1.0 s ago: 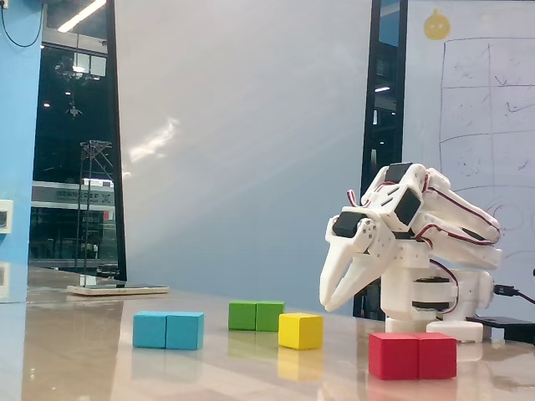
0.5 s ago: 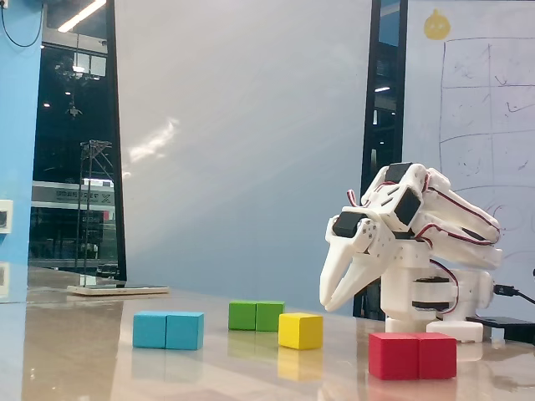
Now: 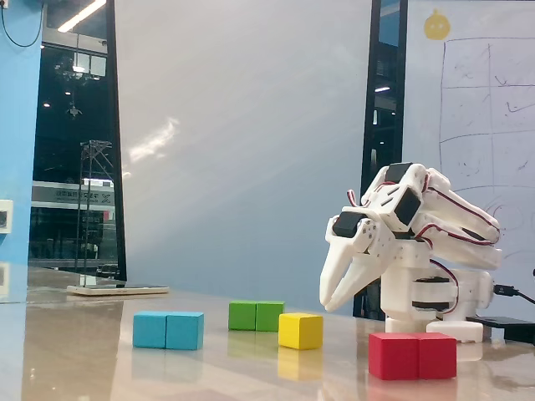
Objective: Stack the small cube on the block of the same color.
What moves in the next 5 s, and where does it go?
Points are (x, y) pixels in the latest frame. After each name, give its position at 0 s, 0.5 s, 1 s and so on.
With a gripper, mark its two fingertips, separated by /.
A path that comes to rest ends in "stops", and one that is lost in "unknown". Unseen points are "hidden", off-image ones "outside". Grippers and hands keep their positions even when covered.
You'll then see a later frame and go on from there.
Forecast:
gripper: (326, 299)/(326, 299) (326, 299)/(326, 299) (316, 246)/(316, 246) (274, 214)/(274, 214) (297, 241)/(297, 241) (267, 241)/(267, 241) (316, 237)/(316, 237) (254, 237)/(254, 237) (292, 238)/(292, 238) (260, 242)/(260, 242) (295, 290)/(295, 290)

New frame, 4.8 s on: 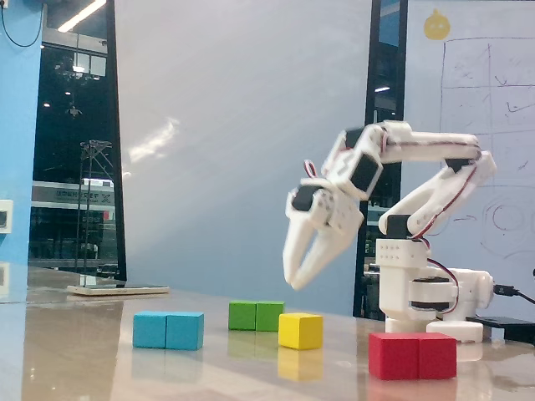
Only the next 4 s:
gripper: (285, 274)/(285, 274) (307, 292)/(307, 292) (329, 304)/(329, 304) (330, 305)/(330, 305) (330, 305)/(330, 305) (330, 305)/(330, 305) (320, 303)/(320, 303) (324, 304)/(324, 304) (324, 304)/(324, 304)

